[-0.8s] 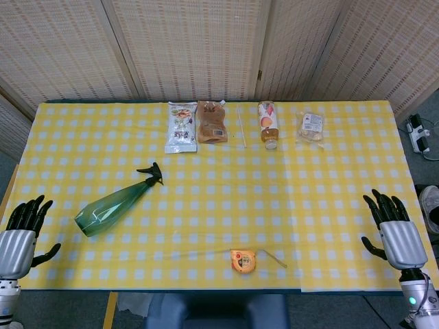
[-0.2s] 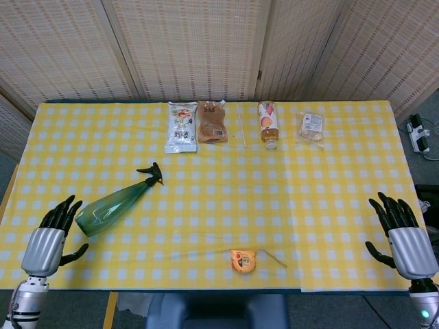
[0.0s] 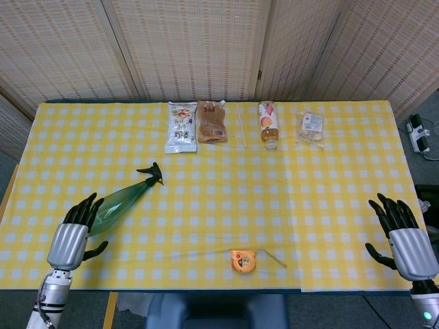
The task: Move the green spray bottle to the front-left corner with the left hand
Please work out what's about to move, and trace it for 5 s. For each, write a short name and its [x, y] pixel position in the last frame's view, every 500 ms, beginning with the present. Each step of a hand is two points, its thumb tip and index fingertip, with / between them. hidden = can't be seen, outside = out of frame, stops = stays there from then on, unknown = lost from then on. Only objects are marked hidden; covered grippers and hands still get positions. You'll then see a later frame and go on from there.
green spray bottle: [117, 204] [117, 204] [110, 197] [104, 196] [103, 197] [103, 197] [99, 202] [95, 203] [93, 175] [68, 183] [70, 195]
left hand: [107, 242]/[104, 199] [122, 229]/[121, 187] [102, 220]/[105, 179] [104, 214]/[106, 173] [140, 204]/[139, 163] [138, 202]/[138, 170] [132, 198]/[130, 171] [128, 191]/[123, 170] [116, 167]/[106, 151] [69, 167]/[54, 160] [71, 179]/[57, 173]
right hand: [366, 244]/[369, 200] [378, 241]/[384, 197] [383, 238]/[391, 193] [382, 236]/[391, 192] [388, 237]/[398, 192] [396, 236]/[409, 191] [394, 236]/[405, 191] [392, 236]/[402, 192] [394, 241]/[406, 196] [393, 245]/[406, 200] [394, 249]/[407, 204]

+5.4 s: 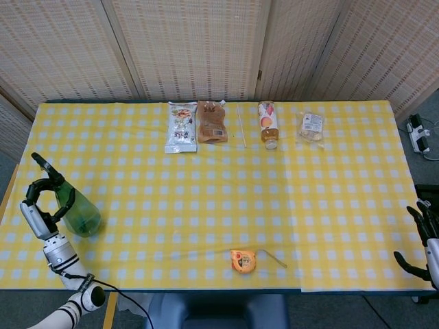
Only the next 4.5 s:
green spray bottle: [72, 204] [73, 208] [71, 211] [68, 218] [69, 227] [67, 229] [73, 237] [74, 241] stops
left hand: [73, 189]/[59, 184] [73, 193]/[59, 188] [69, 197]/[55, 191] [64, 207]/[49, 200] [61, 214]/[54, 205] [47, 221]/[52, 211] [34, 230]/[49, 204] [29, 237]/[44, 205] [17, 238]/[31, 206] [10, 226]/[11, 198]
right hand: [394, 252]/[407, 207] [394, 251]/[406, 205] [389, 249]/[399, 203] [387, 252]/[397, 206] [388, 255]/[397, 209] [385, 256]/[394, 210] [381, 256]/[390, 210] [382, 256]/[390, 210] [379, 255]/[387, 210] [375, 252]/[381, 207]

